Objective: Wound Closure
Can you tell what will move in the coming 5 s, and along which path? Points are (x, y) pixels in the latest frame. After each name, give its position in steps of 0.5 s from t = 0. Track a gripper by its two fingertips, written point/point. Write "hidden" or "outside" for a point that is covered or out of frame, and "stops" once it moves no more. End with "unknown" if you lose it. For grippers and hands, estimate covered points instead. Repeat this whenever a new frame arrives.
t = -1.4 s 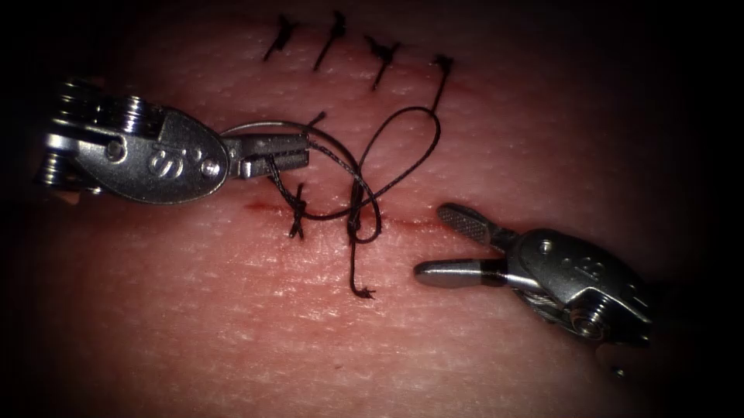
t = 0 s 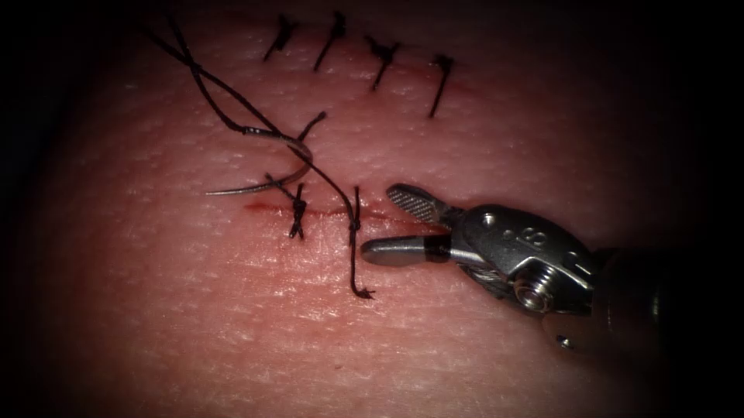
curved suture needle: (279, 165) (272, 206) (266, 231) (263, 234) (260, 237) (219, 255) (169, 276) (140, 293) (126, 308) (111, 322) (108, 327)
black suture thread: (246, 118) (234, 106) (225, 98) (220, 96) (216, 93) (207, 127) (196, 169) (204, 203) (225, 232) (246, 261) (246, 255)
left gripper: outside outside outside outside outside outside (98, 66)/(95, 77) (114, 80)/(112, 93) (142, 104)/(140, 120) (170, 128)/(168, 147) (179, 124)/(177, 141)
right gripper: (387, 190)/(362, 251) (351, 172)/(321, 236) (320, 159)/(287, 224) (296, 152)/(263, 217) (271, 145)/(239, 210) (264, 155)/(242, 200) (261, 169)/(252, 189) (314, 165)/(303, 188) (405, 151)/(382, 193) (495, 136)/(461, 199) (512, 136)/(477, 202)

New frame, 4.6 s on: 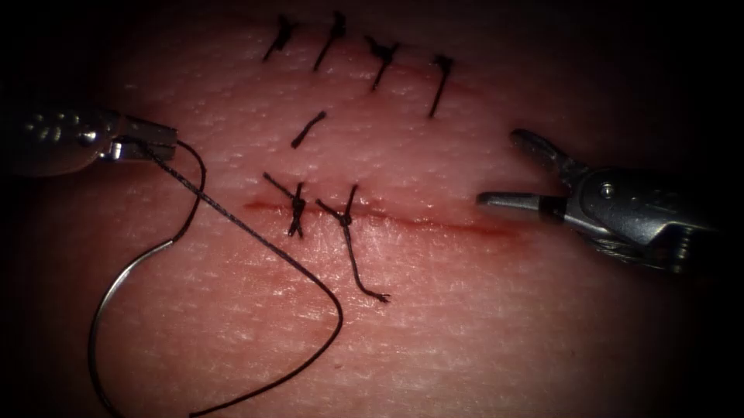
curved suture needle: (108, 325) (108, 327) (95, 332) (95, 326) (95, 320) stops
black suture thread: (250, 267) (245, 252) (175, 236) (179, 228) (184, 220) (180, 212) (171, 170) (178, 106) (145, 116) stops
left gripper: (176, 132)/(173, 152) (180, 122)/(177, 138) (90, 115)/(88, 137) (100, 127)/(104, 207) (110, 139)/(120, 277) (103, 166)/(121, 324) (75, 136)/(82, 272) (79, 52)/(65, 181) outside (183, 41)/(227, 177) (224, 107)/(249, 243)
right gripper: (513, 134)/(477, 200) (512, 137)/(477, 203) (512, 142)/(478, 208) (509, 146)/(475, 212) (506, 149)/(472, 215) (503, 153)/(468, 220) (498, 158)/(463, 225) (493, 159)/(460, 225) (493, 159)/(459, 227) (496, 163)/(460, 233) (499, 171)/(466, 241)

